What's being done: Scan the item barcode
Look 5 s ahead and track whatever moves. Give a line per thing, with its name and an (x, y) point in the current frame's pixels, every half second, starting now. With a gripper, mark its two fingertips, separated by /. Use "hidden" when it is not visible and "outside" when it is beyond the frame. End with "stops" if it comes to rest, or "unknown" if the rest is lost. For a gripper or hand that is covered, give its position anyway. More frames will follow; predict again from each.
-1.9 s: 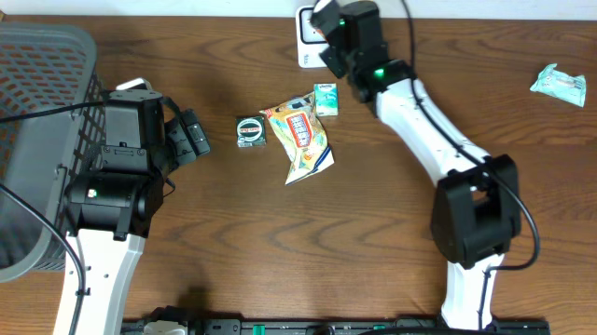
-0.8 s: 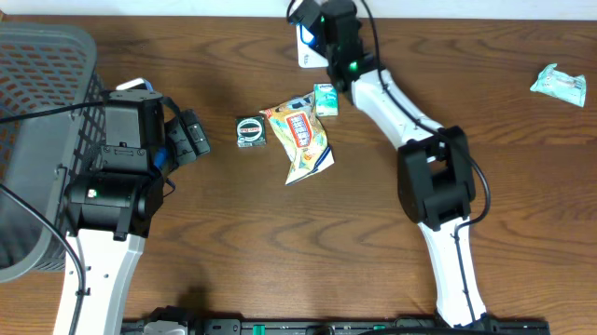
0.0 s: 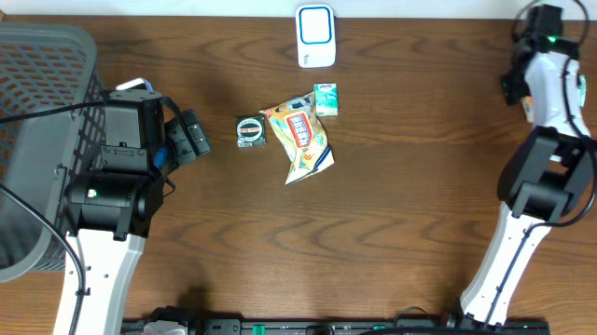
small teal tissue pack: (326, 100) (326, 100) (326, 100) (333, 100) (340, 101) (325, 96) (321, 79) (324, 84) (326, 87) hidden hidden
right gripper: (516, 97)/(550, 102) (452, 84)/(457, 88) (365, 73)/(369, 77) (353, 83)/(356, 93) (340, 93)/(343, 109) (328, 100)/(331, 103) (324, 85)/(326, 88) (327, 90)/(331, 94) (327, 77)/(334, 74) (320, 47)/(333, 36) (316, 40)/(329, 29)

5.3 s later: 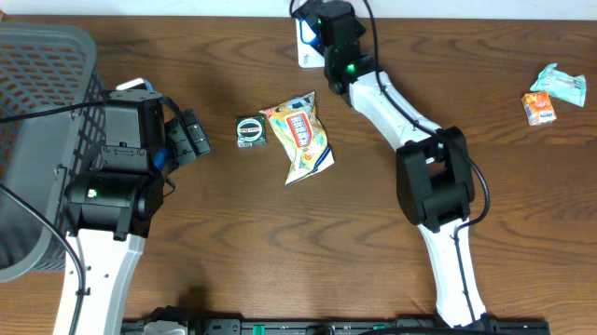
large yellow and white packet: (301, 136) (301, 136) (301, 136) (301, 136) (301, 136) (301, 136) (301, 136) (313, 145) (323, 153) (331, 160) (335, 163)
right gripper: (316, 41)/(329, 30) (410, 37)/(425, 32) (539, 79)/(557, 82) (449, 80)/(460, 84) (359, 81)/(364, 86) (316, 102)/(323, 107) (298, 112)/(307, 119) (310, 123)/(320, 129) (324, 136)/(334, 141) (339, 151)/(347, 155) (330, 152)/(344, 153)

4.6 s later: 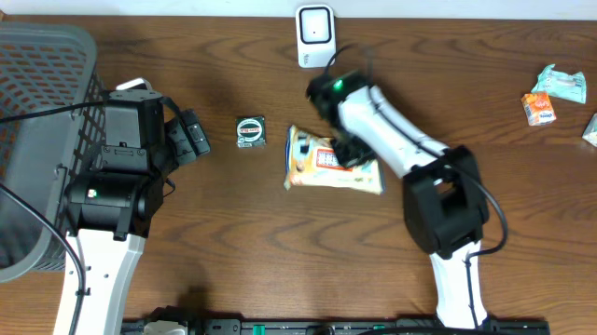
large yellow and white packet: (333, 162) (335, 163) (336, 164) (336, 164) (336, 164) (341, 157) (351, 146) (360, 135) (360, 135) (355, 135) (330, 140)
right gripper: (342, 154)/(350, 158) (326, 152)/(343, 152) (320, 167)/(341, 159) (351, 129)/(358, 131) (356, 137)/(363, 136) (360, 134)/(367, 131) (368, 114)/(374, 116) (376, 95)/(381, 100) (370, 111)/(382, 112) (364, 125)/(378, 123) (351, 129)/(355, 131)

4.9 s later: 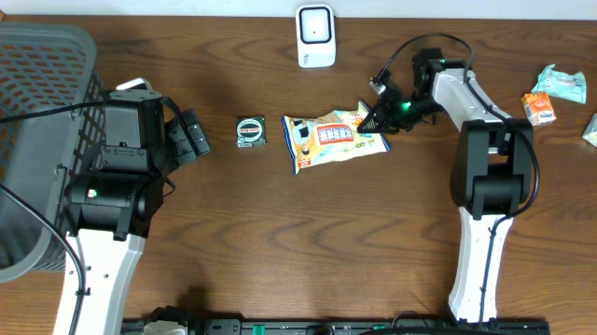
large yellow and white packet: (334, 138) (312, 147) (291, 156) (259, 188) (258, 187) (257, 187) (262, 184) (286, 170) (311, 157) (337, 145) (364, 135)
right gripper: (357, 128)/(361, 130) (327, 132)/(331, 135) (296, 135)/(301, 140) (286, 137)/(293, 145) (290, 142)/(296, 148) (285, 156)/(291, 159) (282, 166)/(289, 167) (286, 165)/(299, 160) (289, 164)/(310, 153) (295, 162)/(322, 146) (311, 156)/(338, 139)

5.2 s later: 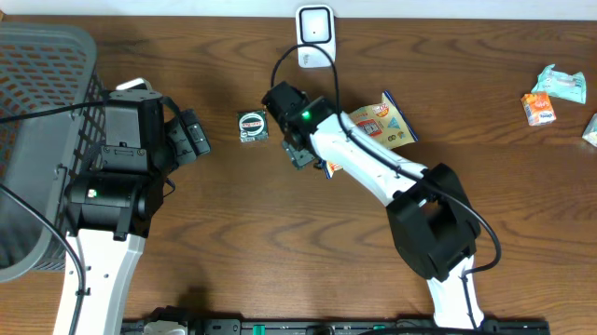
large yellow and white packet: (364, 135) (368, 131) (365, 127) (350, 121) (353, 107) (399, 133) (417, 146) (417, 146) (378, 141) (349, 137) (343, 136)
right gripper: (302, 161)/(331, 145) (316, 166)/(333, 154) (324, 158)/(332, 152) (323, 128)/(327, 132) (363, 102)/(367, 107) (427, 128)/(431, 132) (452, 124)/(488, 142) (432, 137)/(463, 154) (407, 132)/(416, 137) (395, 116)/(399, 119) (359, 125)/(380, 146)

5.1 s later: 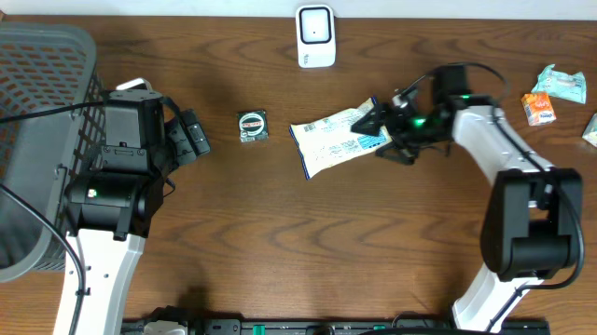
large yellow and white packet: (343, 136) (338, 133) (333, 129) (330, 127) (322, 121) (322, 80) (321, 66) (323, 59) (325, 54) (336, 71) (365, 92)
right gripper: (351, 128)/(376, 154) (345, 120)/(371, 143) (339, 111)/(367, 133) (330, 120)/(356, 136) (325, 121)/(334, 127) (327, 85)/(331, 89) (330, 71)/(332, 74) (329, 61)/(332, 65) (331, 58)/(334, 61) (339, 70)/(343, 74) (363, 84)/(367, 89)

